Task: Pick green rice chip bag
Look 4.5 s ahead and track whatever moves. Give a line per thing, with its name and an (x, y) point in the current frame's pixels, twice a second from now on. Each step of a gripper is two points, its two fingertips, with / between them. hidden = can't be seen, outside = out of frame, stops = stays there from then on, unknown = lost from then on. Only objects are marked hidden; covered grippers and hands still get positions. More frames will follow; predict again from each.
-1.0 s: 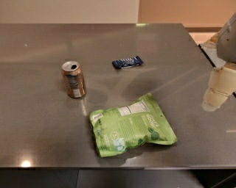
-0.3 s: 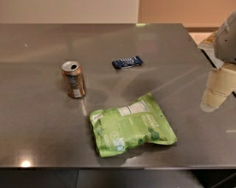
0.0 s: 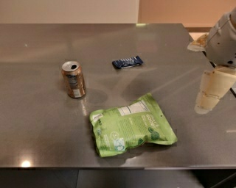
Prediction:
green rice chip bag: (132, 126) (132, 126) (132, 126) (132, 126) (132, 126) (132, 126) (131, 125) (130, 124) (128, 120) (129, 112)
robot gripper: (188, 48)/(201, 111) (169, 54)/(185, 116) (153, 61)/(172, 123) (142, 71)/(163, 132) (134, 80)/(156, 141) (131, 88)/(153, 146) (130, 95)/(150, 145) (129, 101)/(145, 139) (129, 102)/(140, 127) (132, 94)/(141, 120)

